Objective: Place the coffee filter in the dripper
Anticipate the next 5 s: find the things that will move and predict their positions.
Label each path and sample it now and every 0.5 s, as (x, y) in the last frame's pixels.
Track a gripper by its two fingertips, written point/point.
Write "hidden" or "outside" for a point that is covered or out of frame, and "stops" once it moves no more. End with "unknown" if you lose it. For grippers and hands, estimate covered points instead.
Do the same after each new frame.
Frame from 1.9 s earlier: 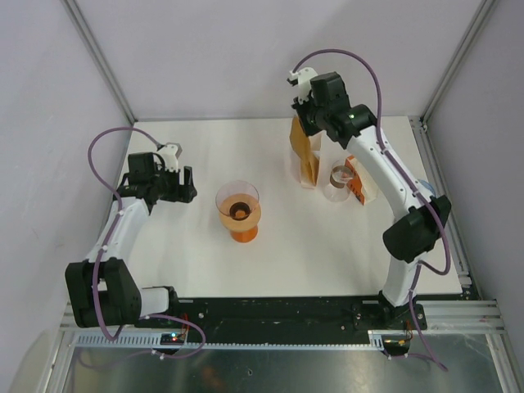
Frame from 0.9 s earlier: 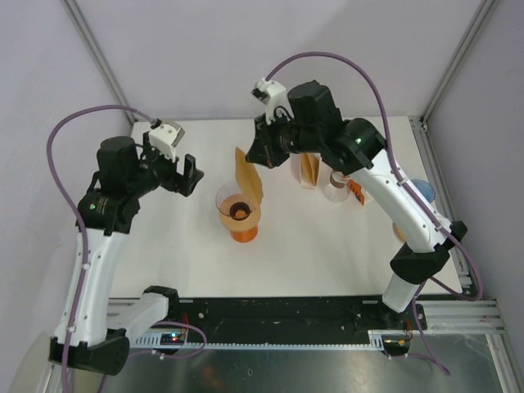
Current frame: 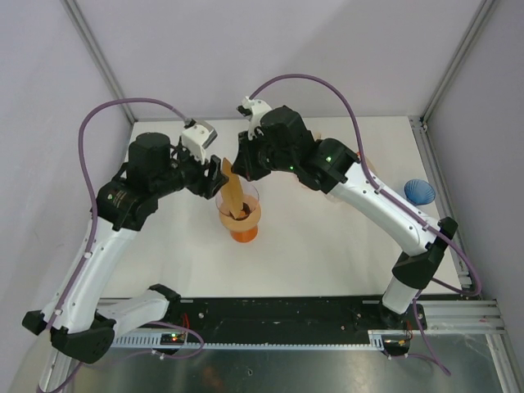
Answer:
brown paper coffee filter: (232, 190) (231, 189) (230, 189) (231, 185) (235, 182) (232, 195) (235, 200) (235, 197) (236, 196) (237, 197) (237, 200)
robot's left gripper: (212, 166)/(228, 178) (220, 174)/(220, 174) (222, 175)/(222, 175) (221, 171)/(221, 171) (219, 171)/(219, 171) (213, 188)/(213, 188) (217, 194)/(217, 194) (217, 194)/(217, 194) (218, 194)/(219, 195) (209, 180)/(222, 189) (186, 176)/(202, 184)
robot's right gripper: (233, 168)/(233, 168) (239, 170)/(239, 170) (238, 183)/(242, 181) (245, 183)/(245, 183) (254, 170)/(254, 170) (251, 191)/(251, 191) (253, 193)/(253, 193) (253, 186)/(255, 185) (253, 183)/(256, 182) (243, 175)/(243, 175) (234, 196)/(234, 196)

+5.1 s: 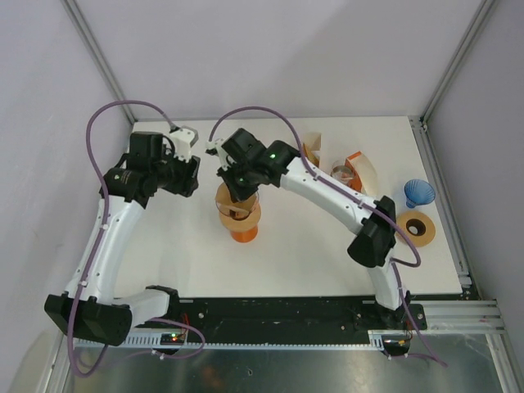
robot's right gripper: (234, 200)/(234, 200) (239, 208)/(239, 208) (242, 210)/(242, 210) (239, 205)/(239, 205) (240, 200)/(241, 198) (234, 184)/(238, 180) (289, 170)/(303, 163) (343, 165)/(372, 161) (343, 165)/(357, 156) (343, 162)/(350, 151) (341, 168)/(345, 158)

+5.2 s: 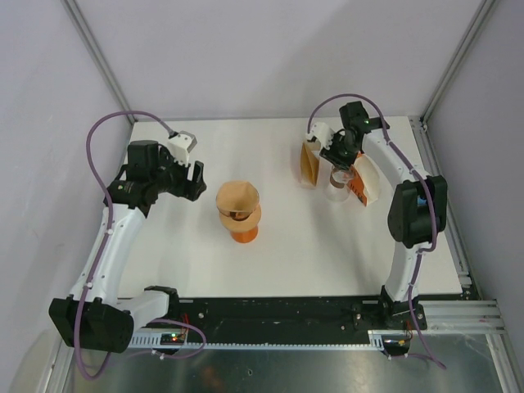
clear glass carafe: (338, 183) (330, 194) (318, 208) (307, 219) stops
robot's right gripper: (338, 168)/(341, 161) (336, 170)/(337, 170) (328, 193)/(328, 192) (315, 207)/(315, 207) (312, 214)/(318, 211) (324, 184)/(338, 179) (392, 175)/(420, 190) (433, 214)/(443, 241) (426, 225)/(434, 252) (419, 228)/(429, 251) (423, 226)/(432, 244)

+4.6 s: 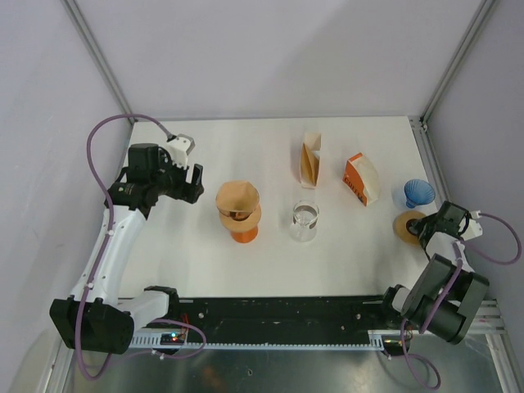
wooden ring holder: (413, 227) (414, 227) (414, 228) (416, 226) (415, 226) (413, 225) (405, 225) (388, 223) (364, 207) (329, 193) (308, 200)
robot's left gripper: (179, 180)/(202, 189) (179, 180)/(202, 189) (177, 179)/(200, 189) (178, 179)/(201, 189) (177, 179)/(200, 189) (176, 179)/(199, 189) (176, 178)/(199, 188) (177, 178)/(200, 188) (174, 174)/(198, 185) (167, 167)/(193, 177) (169, 168)/(194, 179)
robot's right gripper: (420, 229)/(430, 250) (423, 226)/(432, 244) (426, 222)/(436, 245) (422, 221)/(433, 241) (421, 224)/(432, 242) (415, 226)/(426, 243) (416, 234)/(423, 243) (399, 227)/(406, 235) (374, 208)/(383, 213) (331, 190)/(342, 190) (314, 202)/(325, 201)

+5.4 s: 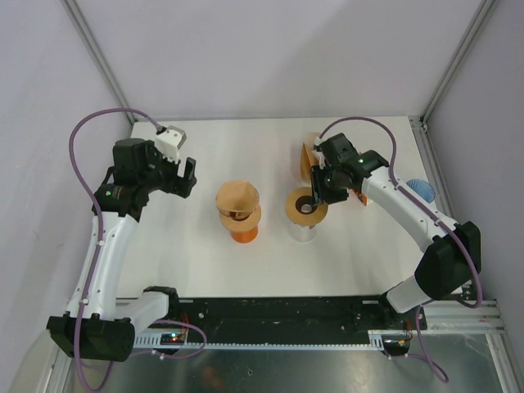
blue ribbed cone dripper: (419, 192) (419, 192) (419, 192) (419, 192) (419, 192) (419, 192) (419, 192) (415, 187) (397, 182) (342, 177) (307, 182)
robot's left gripper: (170, 168)/(195, 179) (170, 168)/(195, 179) (170, 168)/(195, 179) (170, 168)/(195, 179) (172, 168)/(196, 180) (175, 169)/(199, 181) (178, 171)/(202, 182) (178, 171)/(202, 182) (177, 165)/(201, 176) (208, 148)/(229, 164) (262, 161)/(280, 179)
robot's right gripper: (314, 204)/(325, 203) (311, 207)/(322, 205) (309, 207)/(323, 205) (309, 200)/(330, 197) (402, 170)/(423, 180) (427, 182)/(443, 195) (428, 197)/(435, 203) (428, 195)/(428, 195) (429, 180)/(429, 180) (368, 150)/(368, 150) (317, 180)/(317, 180)

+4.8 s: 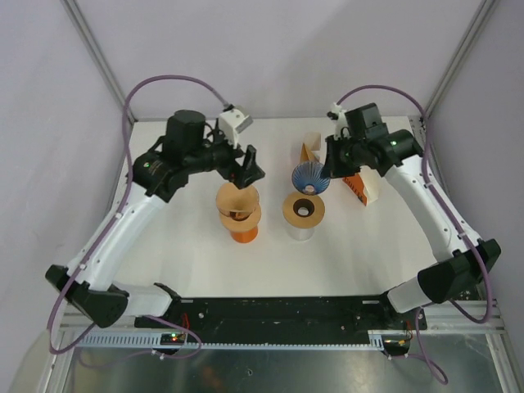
blue ribbed cone dripper: (310, 179) (302, 187) (302, 195) (303, 199) stops
robot's left gripper: (246, 155)/(264, 173) (276, 175)/(289, 188) (286, 187)/(289, 189) (290, 191)/(290, 191) (290, 194)/(290, 194) stops
robot's right gripper: (324, 175)/(324, 175) (314, 185)/(314, 185) (314, 192)/(314, 192) (315, 196)/(315, 196) (315, 198)/(315, 198) (317, 200)/(317, 200) (316, 199)/(316, 199) (315, 199)/(315, 199) stops

